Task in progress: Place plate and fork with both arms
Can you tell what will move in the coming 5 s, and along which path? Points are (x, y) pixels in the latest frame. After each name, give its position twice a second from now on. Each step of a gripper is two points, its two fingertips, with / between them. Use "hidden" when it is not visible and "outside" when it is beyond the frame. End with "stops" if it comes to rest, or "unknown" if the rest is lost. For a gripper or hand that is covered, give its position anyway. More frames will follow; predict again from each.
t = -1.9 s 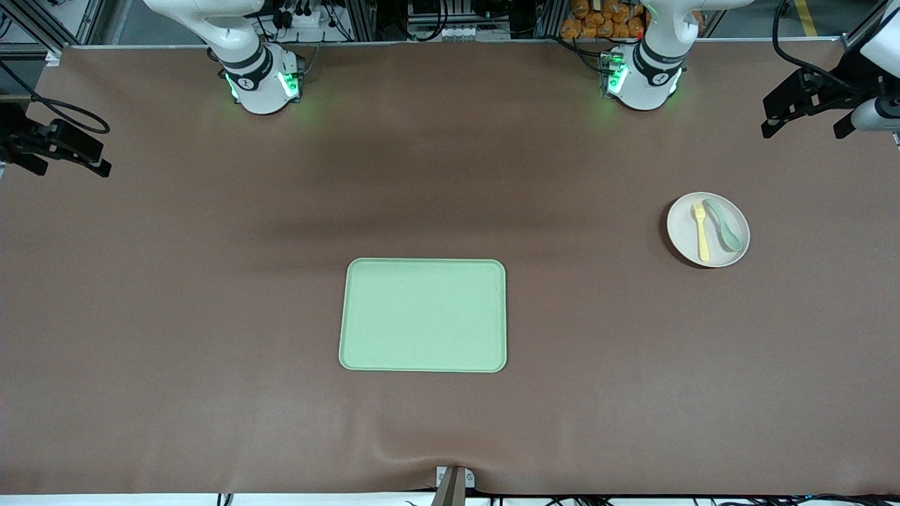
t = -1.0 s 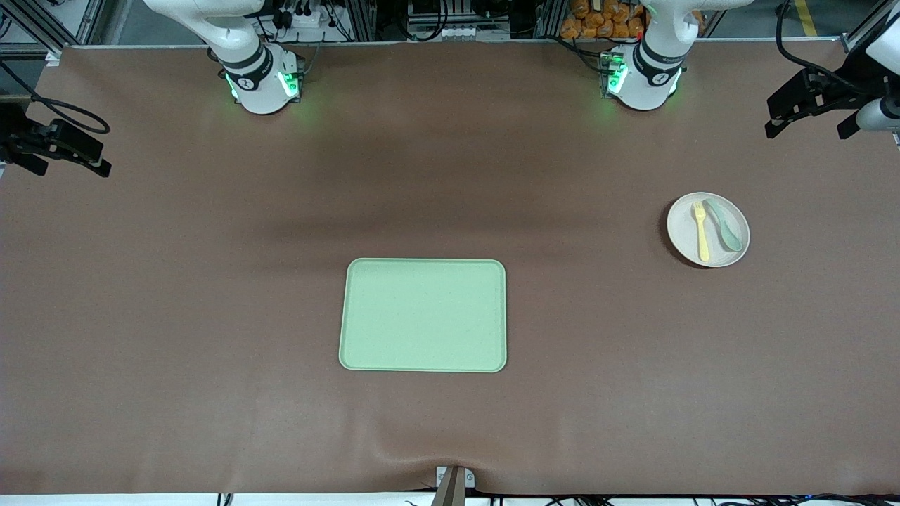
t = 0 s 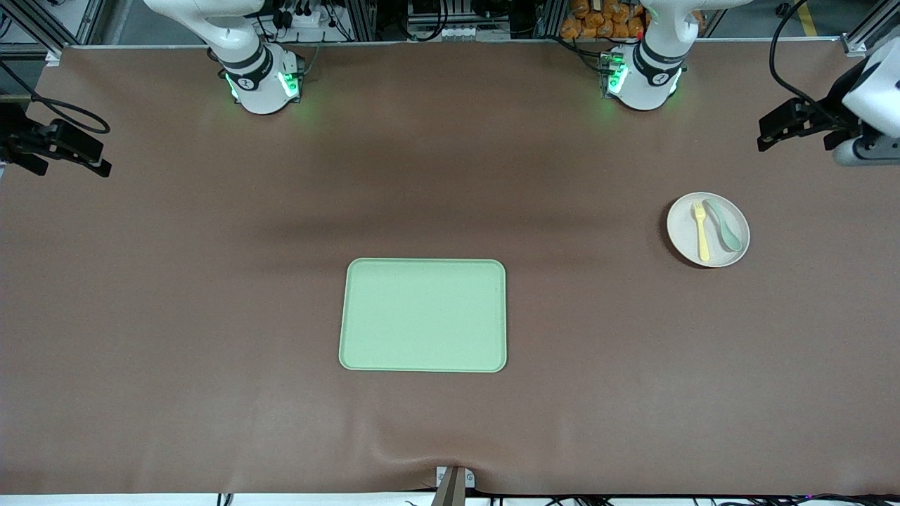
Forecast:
robot's left gripper: (763, 146)/(823, 144) (749, 186)/(801, 181) (744, 217)/(785, 210) (755, 228)/(790, 223) (754, 226)/(790, 223) (757, 228)/(794, 228) (753, 226)/(791, 228) (730, 228)/(765, 230) (730, 230)/(761, 232) (731, 231)/(761, 232) (739, 232)/(752, 233)

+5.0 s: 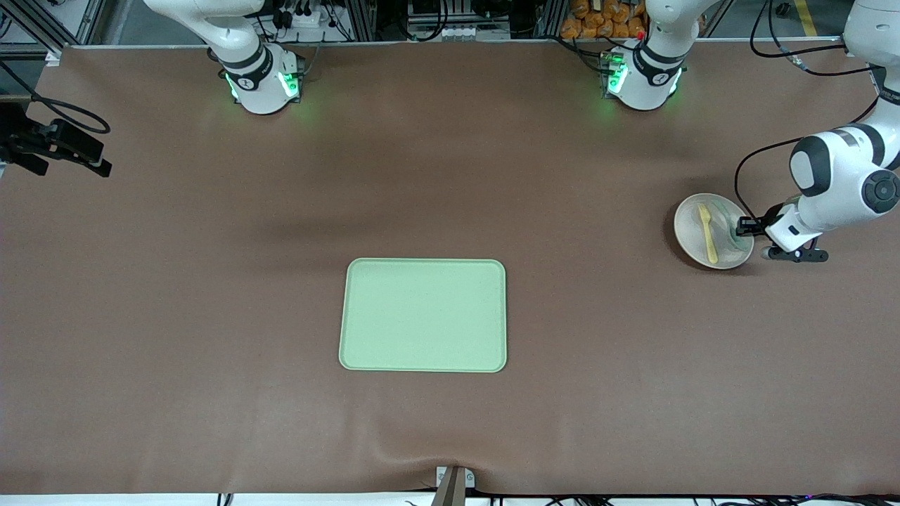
round beige plate: (713, 231) (708, 236) (701, 259) (649, 295) (533, 306) (455, 319) (446, 319) (438, 319) stops
yellow fork: (707, 232) (704, 238) (694, 263) (640, 299) (522, 310) (445, 322) (437, 322) (429, 322) stops
pale green spoon: (728, 225) (726, 232) (721, 254) (669, 287) (553, 295) (473, 306) (462, 306) (452, 305) stops
robot's left gripper: (739, 232)/(752, 233) (746, 236)/(749, 236) (748, 257)/(750, 257) (702, 289)/(703, 289) (573, 297)/(575, 296) (493, 303)/(494, 303) (478, 306)/(479, 305) (473, 307)/(482, 304) (480, 328)/(514, 316) (544, 333)/(583, 317) (606, 299)/(651, 287)
robot's right gripper: (48, 170)/(106, 171) (48, 170)/(106, 171) (48, 170)/(107, 171) (48, 170)/(107, 171) (48, 170)/(107, 171) (48, 170)/(107, 171) (48, 170)/(107, 172) (58, 175)/(115, 176) (83, 191)/(138, 188) (149, 233)/(201, 224) (226, 279)/(275, 269)

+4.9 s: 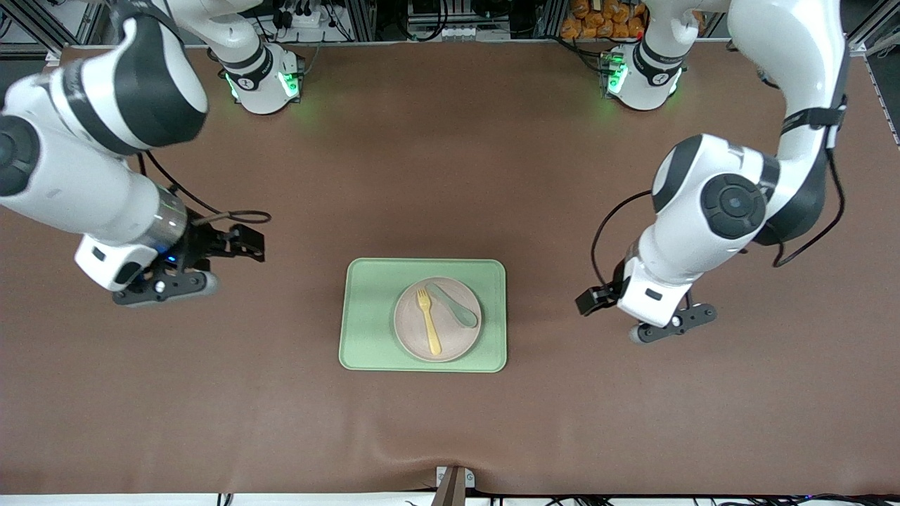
yellow fork: (429, 322) (429, 322) (429, 322) (429, 322) (429, 322) (429, 322) (429, 322) (429, 322) (427, 323) (411, 330) (384, 338)
robot's left gripper: (587, 310)/(630, 296) (666, 267)/(716, 262) (710, 217)/(768, 220) (740, 158)/(806, 165) (740, 160)/(803, 169) (738, 175)/(801, 184) (741, 201)/(803, 210) (740, 202)/(803, 212) (750, 201)/(814, 211) (751, 201)/(815, 211) (758, 201)/(822, 210)
robot's right gripper: (210, 267)/(260, 257) (280, 310)/(325, 299) (360, 332)/(402, 321) (392, 327)/(424, 319) (401, 319)/(428, 312) (407, 313)/(430, 306) (409, 309)/(430, 303) (411, 308)/(430, 303) (415, 308)/(425, 305) (411, 311)/(421, 308) (373, 319)/(384, 318)

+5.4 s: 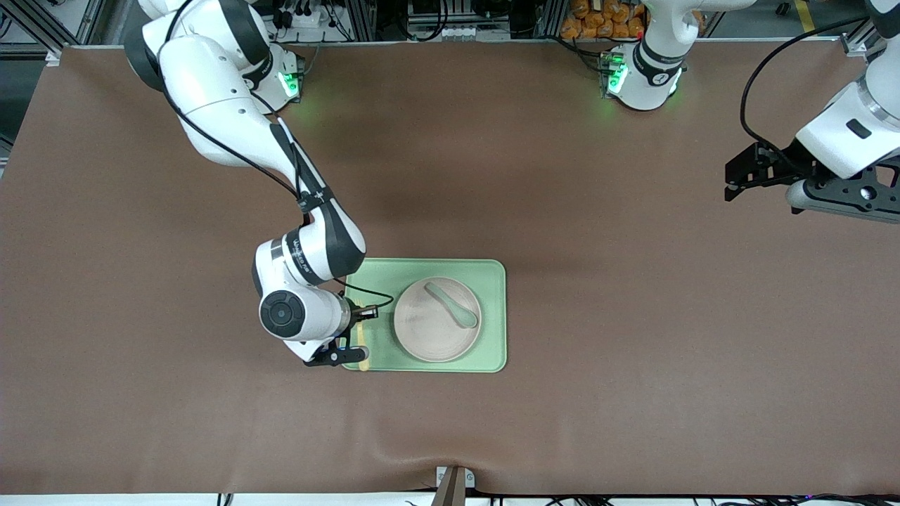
robot's right gripper: (355, 316)/(365, 315) (360, 306)/(370, 306) (362, 303)/(384, 303) (323, 301)/(362, 302) (244, 299)/(288, 306) (159, 253)/(206, 263) (97, 190)/(147, 201) (90, 166)/(142, 176) (91, 170)/(143, 178) (83, 173)/(135, 181) (64, 178)/(117, 182)

